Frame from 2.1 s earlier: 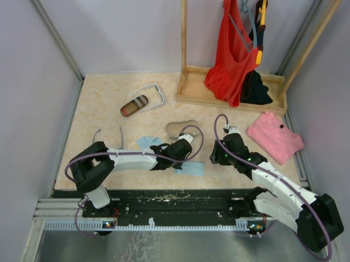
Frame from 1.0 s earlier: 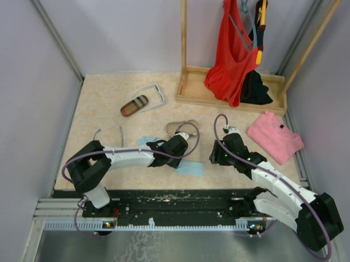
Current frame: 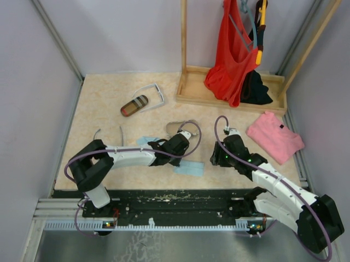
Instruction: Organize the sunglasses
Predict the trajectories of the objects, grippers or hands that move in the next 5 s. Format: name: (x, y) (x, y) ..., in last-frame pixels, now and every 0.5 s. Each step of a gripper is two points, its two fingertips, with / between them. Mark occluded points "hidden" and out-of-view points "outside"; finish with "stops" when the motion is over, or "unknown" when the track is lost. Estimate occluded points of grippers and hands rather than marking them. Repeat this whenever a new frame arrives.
folded light blue cloth: (189, 168) (189, 168) (189, 168) (189, 168) (189, 168) (189, 168) (189, 168) (189, 168) (188, 169) (189, 165) (186, 151)
robot's left gripper: (176, 159)/(180, 161) (176, 160)/(180, 162) (175, 160)/(178, 162) (177, 163)/(177, 163) (175, 165)/(175, 165) (176, 165)/(176, 165) (176, 164)/(176, 164) (176, 164)/(176, 164) (177, 164)/(177, 164) (175, 163)/(175, 163) (175, 144)/(175, 144)
robot's right gripper: (211, 159)/(220, 160) (211, 159)/(220, 160) (211, 159)/(220, 160) (210, 160)/(219, 160) (201, 166)/(210, 165) (195, 161)/(203, 159) (199, 164)/(205, 162) (199, 164)/(203, 163) (199, 163)/(199, 163) (197, 155)/(197, 155) (197, 145)/(197, 145)

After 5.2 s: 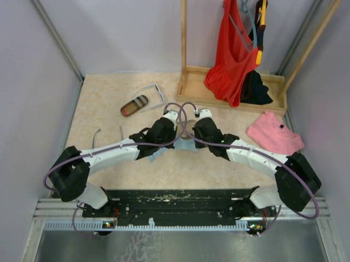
folded light blue cloth: (185, 145) (183, 133) (183, 130) (183, 127) stops
robot's left gripper: (174, 138)/(174, 138) (171, 128)/(171, 128) (170, 126)/(170, 126) (169, 125)/(169, 125) (168, 126)/(168, 126) (168, 123)/(168, 123) (169, 122)/(169, 122) (167, 121)/(169, 122) (165, 121)/(170, 122) (164, 120)/(170, 122) (151, 128)/(158, 128)
robot's right gripper: (195, 139)/(196, 139) (193, 126)/(193, 126) (193, 124)/(193, 124) (192, 121)/(192, 121) (193, 123)/(193, 123) (193, 123)/(193, 122) (193, 123)/(193, 123) (193, 122)/(195, 122) (193, 125)/(197, 125) (194, 121)/(199, 121) (192, 116)/(197, 115)

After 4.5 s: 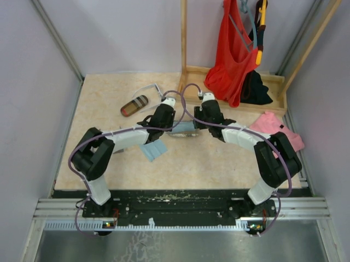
grey sunglasses: (109, 142) (109, 142) (109, 142) (109, 142) (109, 142) (109, 142) (109, 142) (109, 142) (109, 143) (114, 147) (127, 151)
robot's left gripper: (164, 120)/(170, 122) (151, 129)/(157, 129) (150, 142)/(156, 142) (150, 142)/(157, 142) (147, 141)/(154, 141) (139, 133)/(149, 132) (115, 123)/(126, 119) (119, 136)/(130, 134) (122, 141)/(126, 141) (127, 142)/(127, 142) (145, 142)/(145, 142)
robot's right gripper: (194, 121)/(199, 121) (191, 115)/(197, 114) (188, 115)/(193, 114) (192, 122)/(197, 120) (195, 128)/(200, 127) (200, 132)/(205, 131) (206, 135)/(212, 135) (205, 143)/(211, 142) (205, 144)/(211, 143) stops

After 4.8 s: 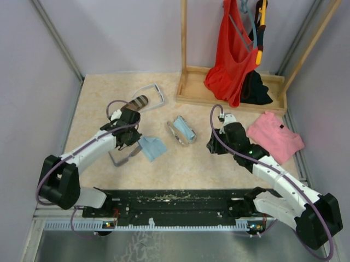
grey sunglasses: (121, 150) (139, 153) (148, 156) stops
robot's left gripper: (137, 139)/(137, 139) (155, 142)/(155, 142) (155, 145)/(160, 137) (136, 129)/(148, 120) (123, 132)/(140, 129) (118, 137)/(135, 136) stops
robot's right gripper: (207, 145)/(213, 144) (208, 145)/(215, 145) (210, 147)/(217, 147) (216, 140)/(225, 141) (178, 144)/(188, 146) (153, 157)/(161, 158) (156, 157)/(161, 159) (158, 159)/(162, 161) stops

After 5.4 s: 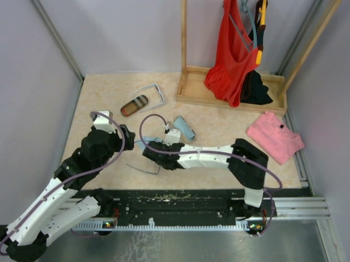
grey sunglasses: (149, 157) (177, 129) (191, 114) (190, 116) (190, 120) (191, 125) (193, 128) (200, 130) (186, 141) (183, 141) (183, 138)
robot's left gripper: (117, 134)/(134, 133) (121, 123)/(138, 126) (149, 138)/(162, 142) (159, 132)/(173, 136) (167, 123)/(181, 127) (176, 123)/(189, 127) (180, 122)/(194, 127) (155, 117)/(170, 121) (145, 119)/(162, 122) (144, 128)/(160, 130) (146, 129)/(161, 132)
robot's right gripper: (162, 157)/(163, 157) (191, 126)/(191, 126) (205, 114)/(205, 114) (202, 117)/(203, 117) (202, 123)/(202, 123) (198, 126)/(199, 126) (198, 129)/(199, 129) (207, 130)/(208, 130) (189, 143)/(190, 142) (187, 138)/(188, 138) (188, 136)/(189, 136)

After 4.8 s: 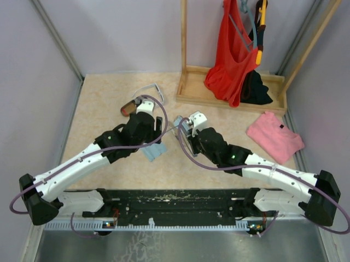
grey sunglasses: (183, 139) (182, 136) (180, 133) (179, 131) (196, 130) (203, 133) (207, 136) (207, 138) (208, 138) (207, 139) (200, 142)
robot's left gripper: (145, 129)/(161, 131) (149, 130)/(164, 133) (157, 133)/(171, 136) (161, 133)/(175, 136) (155, 130)/(169, 130) (159, 130)/(172, 127) (168, 134)/(179, 131) (172, 132)/(179, 130) (173, 133)/(178, 131) (172, 134)/(176, 133) (168, 137)/(174, 136)
robot's right gripper: (188, 138)/(189, 137) (187, 134)/(187, 134) (182, 129)/(182, 129) (178, 129)/(179, 129) (197, 128)/(198, 128) (206, 134)/(207, 134) (209, 134)/(210, 134) (210, 136)/(210, 136) (211, 135)/(211, 135) (210, 136)/(210, 136) (201, 140)/(202, 140)

